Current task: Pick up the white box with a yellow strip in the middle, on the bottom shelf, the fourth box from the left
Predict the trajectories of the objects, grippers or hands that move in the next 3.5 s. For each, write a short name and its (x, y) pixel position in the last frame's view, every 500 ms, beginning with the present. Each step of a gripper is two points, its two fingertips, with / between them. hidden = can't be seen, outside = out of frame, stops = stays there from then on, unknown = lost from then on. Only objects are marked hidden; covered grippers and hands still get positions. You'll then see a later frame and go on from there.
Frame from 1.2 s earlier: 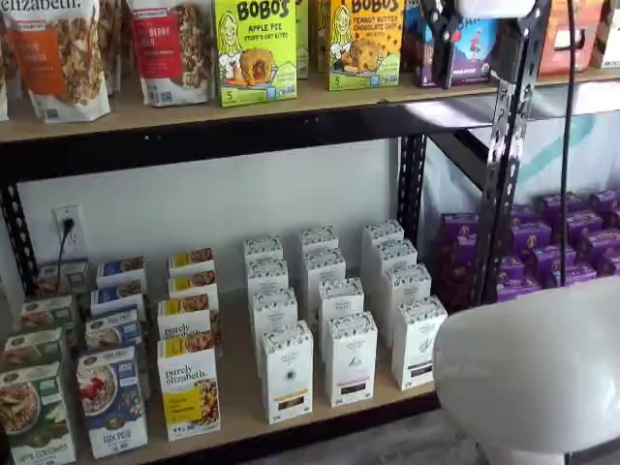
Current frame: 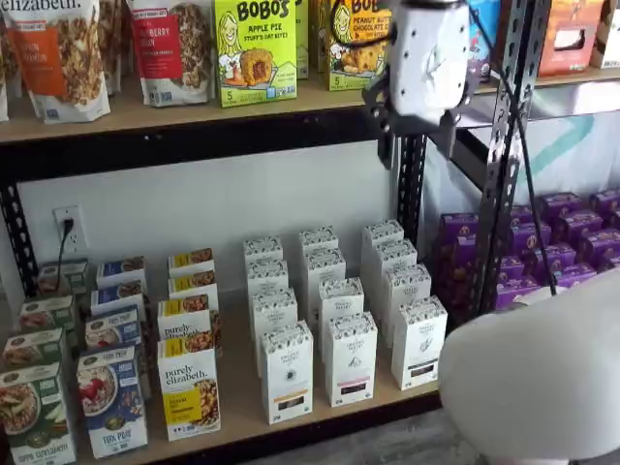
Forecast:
gripper: (389, 161)/(442, 152) (360, 209)/(410, 199) (331, 248)/(379, 235) (306, 272)/(351, 257) (297, 291)/(339, 276) (293, 312)/(333, 300) (289, 331)/(327, 319) (291, 342)/(328, 330)

